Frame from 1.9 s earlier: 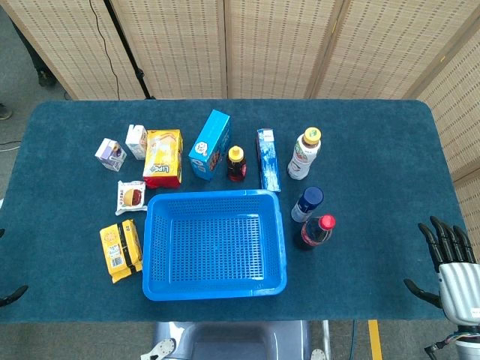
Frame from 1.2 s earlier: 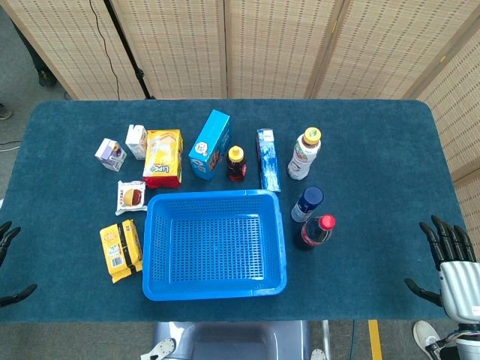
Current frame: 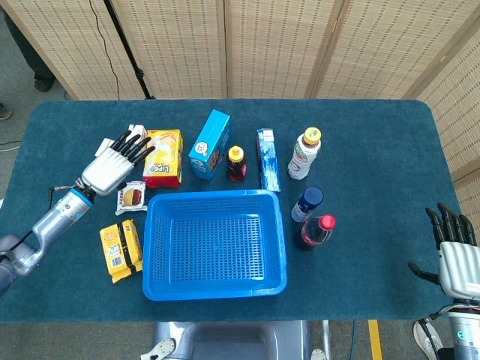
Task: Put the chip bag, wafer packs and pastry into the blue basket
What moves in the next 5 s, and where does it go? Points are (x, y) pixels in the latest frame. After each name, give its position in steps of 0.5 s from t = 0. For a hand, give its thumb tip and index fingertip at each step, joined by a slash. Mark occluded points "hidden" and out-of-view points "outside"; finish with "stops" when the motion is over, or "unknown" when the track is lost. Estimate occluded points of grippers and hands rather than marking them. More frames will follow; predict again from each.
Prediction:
yellow and red chip bag: (163, 158) (163, 158) (166, 157) (170, 152) (170, 137) (217, 209) (231, 228) (240, 241) (242, 245) stops
left robot hand: (125, 184)/(155, 148) (143, 176)/(169, 144) (153, 176)/(182, 149) (156, 173)/(180, 150) (147, 168)/(174, 138) (186, 232)/(217, 211) (211, 249)/(238, 229) (217, 262)/(249, 231) (171, 249)/(195, 204) (98, 259)/(119, 214) (92, 269)/(119, 229)
right robot hand: (409, 263)/(427, 209) (415, 259)/(437, 204) (413, 257)/(434, 203) (413, 259)/(434, 205) (413, 261)/(435, 207) (410, 262)/(433, 208) (412, 262)/(435, 207) (412, 262)/(434, 207) (410, 264)/(429, 209) (405, 265)/(422, 210) (406, 265)/(426, 210)

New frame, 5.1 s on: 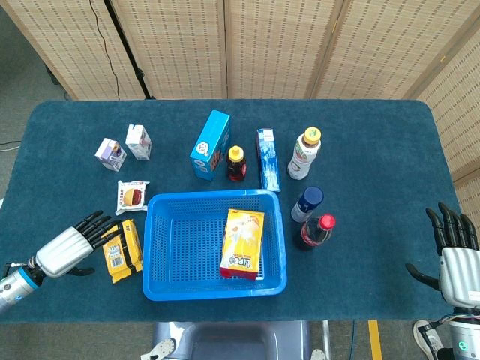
yellow wafer pack with black stripe: (121, 250) (122, 250) (123, 247) (138, 237) (177, 227) (204, 237) (199, 232) (209, 241) stops
left robot hand: (95, 270)/(122, 232) (108, 266)/(137, 232) (111, 263)/(140, 236) (126, 252)/(155, 230) (167, 243)/(195, 226) (197, 250)/(223, 240) (197, 247)/(229, 229) (197, 241)/(229, 225) (165, 213)/(192, 174) (127, 210)/(143, 162) (133, 224)/(144, 178)
right robot hand: (407, 265)/(427, 209) (408, 264)/(429, 209) (407, 264)/(429, 209) (407, 264)/(427, 209) (408, 264)/(428, 209) (410, 263)/(433, 208) (409, 262)/(430, 208) (406, 265)/(425, 209) (403, 266)/(422, 210) stops

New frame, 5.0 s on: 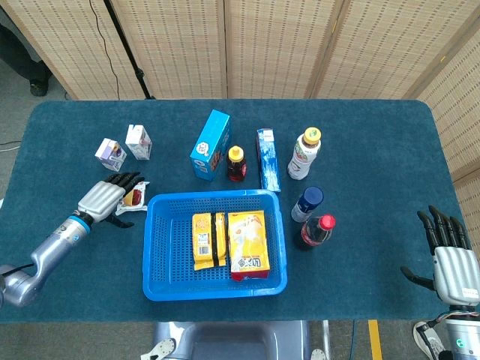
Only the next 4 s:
white pastry packet: (131, 197) (131, 197) (131, 195) (148, 199) (181, 230) (190, 245) (183, 245) (180, 249) (180, 250)
left robot hand: (133, 224)/(144, 178) (137, 218)/(146, 173) (129, 209)/(139, 184) (149, 213)/(160, 188) (177, 245)/(196, 219) (185, 254)/(208, 225) (183, 246)/(208, 204) (137, 219)/(147, 165) (65, 240)/(54, 186)
right robot hand: (401, 268)/(419, 212) (403, 266)/(421, 210) (403, 266)/(421, 210) (404, 267)/(423, 210) (406, 267)/(426, 210) (408, 266)/(428, 210) (407, 266)/(426, 210) (405, 266)/(425, 210) (400, 265)/(412, 210)

